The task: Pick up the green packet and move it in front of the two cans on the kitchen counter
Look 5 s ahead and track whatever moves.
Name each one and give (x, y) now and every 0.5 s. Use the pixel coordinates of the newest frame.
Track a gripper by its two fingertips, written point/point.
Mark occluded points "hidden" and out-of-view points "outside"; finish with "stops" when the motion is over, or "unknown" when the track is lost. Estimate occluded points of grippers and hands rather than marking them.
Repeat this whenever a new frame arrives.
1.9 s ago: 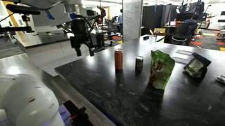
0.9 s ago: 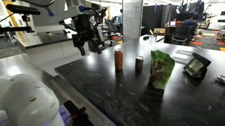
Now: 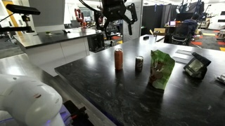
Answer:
gripper: (130, 35)/(109, 40) (140, 32)/(122, 37) (143, 31)/(125, 35) (152, 31)/(134, 36) (157, 40)/(141, 43) (164, 42)/(148, 46) (171, 45)/(157, 50) (171, 51)/(158, 56) (169, 56)/(158, 60) (165, 60)/(161, 61) (159, 60)/(158, 60)

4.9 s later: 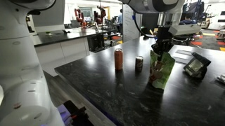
green packet: (161, 70) (158, 66) (158, 59) (157, 45) (154, 38) (151, 35) (145, 41) (142, 49) (141, 53) stops
gripper: (160, 60)/(159, 61) (157, 58)/(156, 58) (156, 51)/(155, 51) (157, 34)/(156, 34) (153, 29)/(152, 30) (150, 28)/(149, 28) (144, 34)/(144, 34) (142, 43)/(142, 43) (142, 41)/(142, 42) (140, 31)/(139, 31) (142, 23)/(138, 23)

